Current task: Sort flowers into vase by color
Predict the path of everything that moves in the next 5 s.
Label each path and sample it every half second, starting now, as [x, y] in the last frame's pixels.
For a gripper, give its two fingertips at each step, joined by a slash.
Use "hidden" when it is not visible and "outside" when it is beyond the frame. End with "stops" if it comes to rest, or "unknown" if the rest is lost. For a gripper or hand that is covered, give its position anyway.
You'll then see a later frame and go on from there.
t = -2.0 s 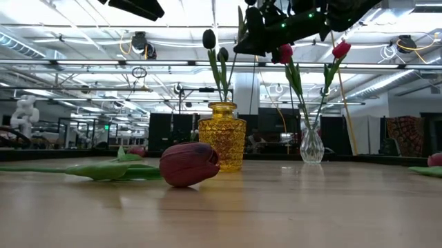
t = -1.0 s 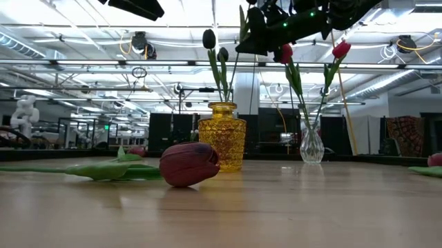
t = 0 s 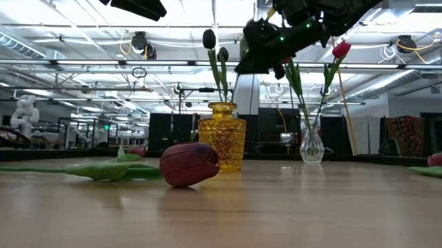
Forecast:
black tulip: [239, 71] [238, 81] stops
dark red tulip: [117, 158] [117, 158] [117, 158] [117, 158] [117, 158] [117, 158] [118, 152] [118, 147] [119, 142] [135, 34] hidden
robot's left gripper: [160, 18]/[166, 14] [158, 22]/[164, 20] [155, 41]/[167, 39] [131, 113]/[145, 118] [109, 142]/[122, 151] [112, 152]/[123, 158] [111, 152]/[125, 155] [113, 161]/[117, 161] [114, 144]/[115, 144] [136, 38]/[136, 38] outside
robot's right gripper: [235, 70]/[237, 72] [259, 59]/[266, 67] [312, 19]/[311, 37] [323, 23]/[319, 39] [323, 24]/[319, 40] [323, 24]/[319, 39] [321, 31]/[317, 45] [315, 39]/[313, 50] [314, 37]/[311, 48] [285, 8]/[284, 23] outside

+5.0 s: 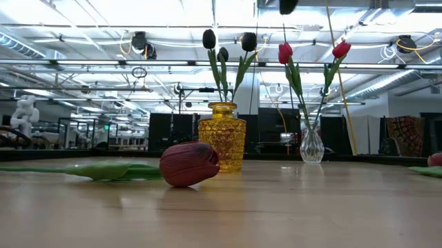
dark red tulip: hidden hidden [147, 1] [155, 2] [167, 3] [213, 5] [238, 9] [238, 13] [240, 18] [239, 27] [240, 44]
robot's right gripper: outside outside outside outside outside outside outside outside outside [237, 2]/[237, 3] [236, 26]/[237, 30]

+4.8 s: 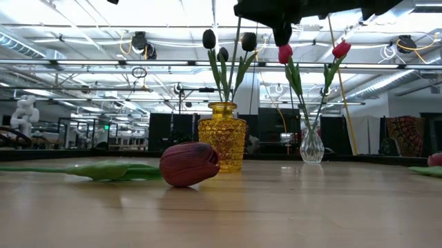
dark red tulip: [238, 34] [242, 59] [241, 73] [240, 76] stops
dark red tulip: [121, 168] [121, 168] [121, 168] [121, 168] [121, 168] [121, 168] [123, 168] [127, 167] [146, 21] hidden hidden
robot's left gripper: outside outside outside outside outside [71, 117]/[29, 108] [81, 170]/[47, 179] [76, 178]/[69, 180] [122, 51]/[121, 50] outside outside
robot's right gripper: [235, 11]/[235, 13] [238, 33]/[239, 41] [264, 40]/[263, 55] [284, 48]/[279, 64] outside/[315, 26] outside/[320, 19] outside/[318, 17] outside/[318, 17] outside/[314, 6] outside outside

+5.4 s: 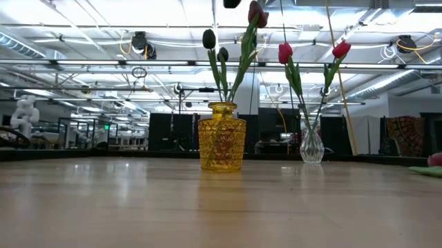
dark red tulip: hidden hidden hidden hidden hidden hidden [242, 10] [242, 10] [242, 11] [224, 6] [209, 12]
robot's right gripper: outside outside outside outside outside outside outside [227, 0]/[227, 1] [232, 10]/[232, 11] [272, 9]/[270, 19] outside/[288, 10]

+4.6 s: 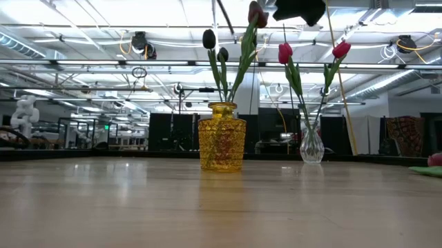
dark red tulip: [221, 6] [207, 13] [205, 20] [205, 27] [200, 37] [198, 35] [197, 30] [199, 41] [205, 51] [209, 56] [206, 61]
robot's left gripper: outside outside [208, 17]/[208, 16] [204, 1]/outside [204, 19]/[204, 18] [202, 17]/[202, 17] [196, 6]/[196, 5] [202, 21]/[202, 20] [210, 31]/[211, 30] [215, 40]/[215, 39] [213, 68]/[216, 64]
robot's right gripper: [278, 7]/[275, 18] outside/[288, 10] outside/[288, 10] outside/[289, 11] outside/[288, 10] outside/[289, 11] outside/[289, 11] outside/[288, 10] outside/[288, 10] outside/[289, 11] [298, 1]/[292, 15]

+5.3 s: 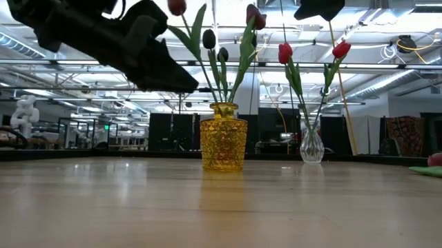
dark red tulip: [432, 167] [432, 167] [432, 167] [432, 167] [432, 165] [432, 171] [430, 176] [420, 163] [379, 75] [343, 85] [341, 93]
robot's left gripper: [196, 89]/[199, 85] [150, 75]/[146, 65] [116, 35]/[102, 7] [129, 4]/outside [131, 4]/outside [133, 4]/outside [136, 5]/outside outside outside outside outside
robot's right gripper: [302, 5]/[296, 18] [327, 25]/[321, 37] outside outside outside outside outside/[439, 178] outside [360, 32]/[360, 32] [327, 66]/[327, 66] [327, 77]/[327, 77]

